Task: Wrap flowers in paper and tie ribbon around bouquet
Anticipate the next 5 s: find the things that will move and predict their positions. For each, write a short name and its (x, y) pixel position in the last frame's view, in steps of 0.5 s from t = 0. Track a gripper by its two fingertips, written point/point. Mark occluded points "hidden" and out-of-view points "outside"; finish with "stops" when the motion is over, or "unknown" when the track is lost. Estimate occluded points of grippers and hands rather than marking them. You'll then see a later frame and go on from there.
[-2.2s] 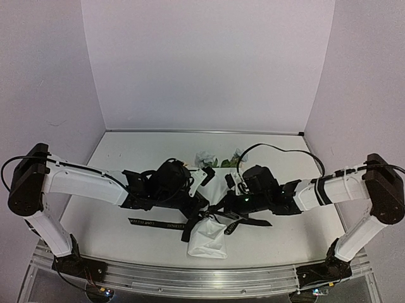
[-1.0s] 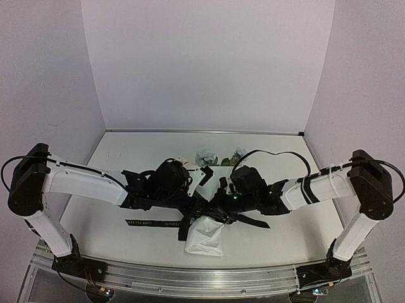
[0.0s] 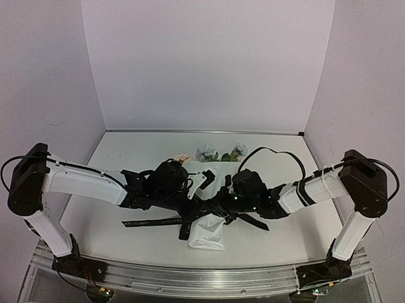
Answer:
left gripper: (206, 210)/(200, 217) (211, 196)/(206, 201) (184, 196)/(177, 204) (191, 195)/(183, 203) (199, 195)/(191, 202) (204, 195)/(194, 203) (208, 196)/(196, 205) (206, 198)/(200, 203) (207, 199)/(201, 204) (204, 205)/(198, 211) (206, 205)/(200, 212)

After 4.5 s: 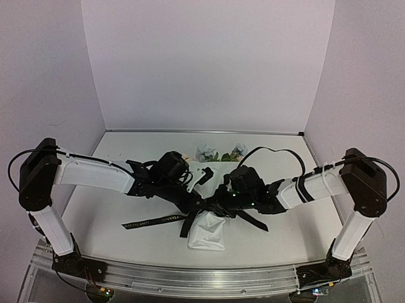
right gripper: (204, 201)/(208, 207) (208, 202)/(212, 207) (210, 201)/(214, 206) (209, 199)/(213, 204) (208, 199)/(213, 204) (209, 202)/(214, 206) (212, 207)/(216, 210) (213, 209)/(216, 212) stops

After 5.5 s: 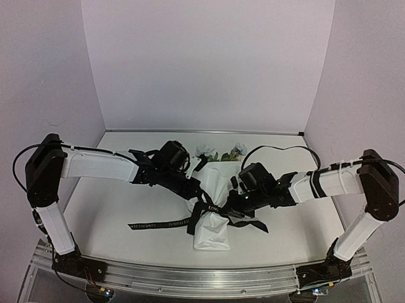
white paper-wrapped bouquet: (211, 191) (215, 190) (219, 188) (219, 188) (219, 188) (218, 189) (217, 189) stops
black printed ribbon: (202, 216) (208, 211) (213, 210) (213, 211) (213, 211) (211, 212) (209, 213) (206, 213) (207, 213) (212, 212) (214, 212)
left gripper: (203, 193)/(199, 197) (207, 186)/(204, 190) (209, 188)/(207, 193) (211, 191)/(208, 196) (211, 191)/(209, 196) (211, 192)/(208, 197) (210, 192)/(207, 197) (210, 192)/(207, 196) (214, 190)/(211, 194) (220, 188)/(217, 191) (221, 191)/(218, 195)
right gripper: (220, 210)/(224, 213) (229, 204)/(233, 207) (233, 199)/(237, 203) (237, 204)/(241, 209) (220, 207)/(224, 215) (212, 203)/(217, 215) (208, 202)/(213, 214) (205, 202)/(210, 212) (208, 201)/(212, 209) (217, 199)/(222, 205) (225, 200)/(230, 206)

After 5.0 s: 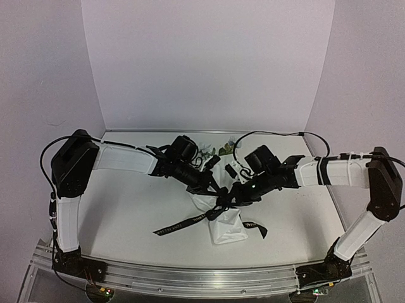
left gripper: (221, 191)/(218, 195) (218, 199)/(215, 202) (218, 200)/(216, 204) (217, 201)/(215, 204) (215, 204)/(212, 207) (212, 208)/(210, 211) (212, 209)/(210, 212) (212, 208)/(210, 211) (211, 205)/(210, 208) (205, 206)/(202, 209) (198, 207)/(195, 211)
right gripper: (226, 200)/(230, 206) (234, 208)/(237, 211) (233, 206)/(236, 210) (222, 209)/(226, 217) (220, 211)/(224, 219) (219, 214)/(224, 222) (223, 220)/(227, 226) (231, 224)/(234, 228) (237, 224)/(242, 228) (240, 216)/(245, 222) (233, 212)/(241, 222)

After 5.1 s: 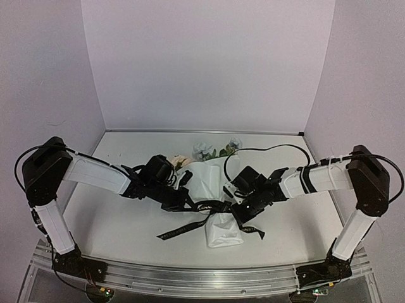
white paper-wrapped bouquet: (213, 189) (209, 197) (208, 199) (208, 199) stops
black printed ribbon: (211, 215) (203, 220) (200, 223) (199, 224) (197, 224) (196, 224) stops
left gripper: (196, 208)/(194, 211) (179, 208)/(176, 211) (168, 208)/(166, 211) (159, 208)/(157, 211) (153, 207)/(151, 211) stops
right gripper: (232, 211)/(240, 222) (229, 218)/(237, 227) (235, 222)/(243, 232) (242, 225)/(252, 236) (245, 225)/(253, 235) (242, 229)/(250, 240) (246, 228)/(255, 235) (242, 229)/(251, 234) (228, 234)/(239, 242) (226, 231)/(237, 238) (228, 229)/(239, 234)

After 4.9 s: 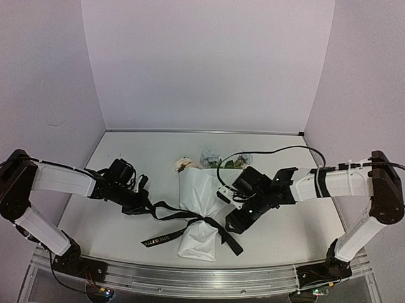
left gripper: (154, 208)/(152, 212) (154, 208)/(153, 211) (155, 206)/(153, 210) (155, 206)/(153, 210) (166, 210)/(163, 215) (176, 213)/(172, 219) (183, 216)/(179, 223) (181, 217)/(176, 225) (182, 219)/(178, 227) (186, 222)/(182, 231) (191, 225)/(187, 234)
right gripper: (226, 228)/(237, 233) (231, 231)/(241, 236) (224, 232)/(234, 239) (215, 225)/(225, 234) (211, 219)/(220, 225) (207, 213)/(214, 217) (200, 209)/(208, 212) (185, 211)/(199, 216) (184, 212)/(201, 217) (198, 213)/(215, 215) (212, 214)/(229, 213)

